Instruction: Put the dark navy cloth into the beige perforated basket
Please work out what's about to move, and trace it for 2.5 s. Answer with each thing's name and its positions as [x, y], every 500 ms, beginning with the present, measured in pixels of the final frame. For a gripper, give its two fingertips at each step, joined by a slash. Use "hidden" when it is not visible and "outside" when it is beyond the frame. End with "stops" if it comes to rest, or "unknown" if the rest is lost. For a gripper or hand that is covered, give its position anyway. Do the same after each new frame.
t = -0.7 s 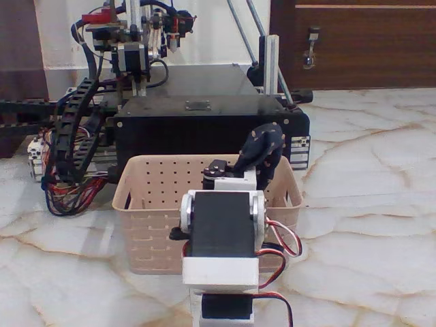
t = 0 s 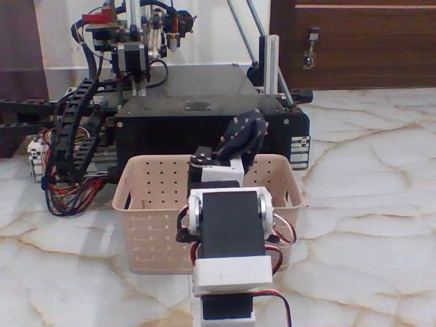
dark navy cloth: [240, 143] [225, 124] [209, 104] [204, 110] [207, 169] [209, 203]
robot gripper: [219, 147]/[234, 146] [214, 104]/[232, 115] [208, 61]/[229, 84] [199, 79]/[228, 96] [194, 116]/[228, 121] [197, 126]/[231, 126]

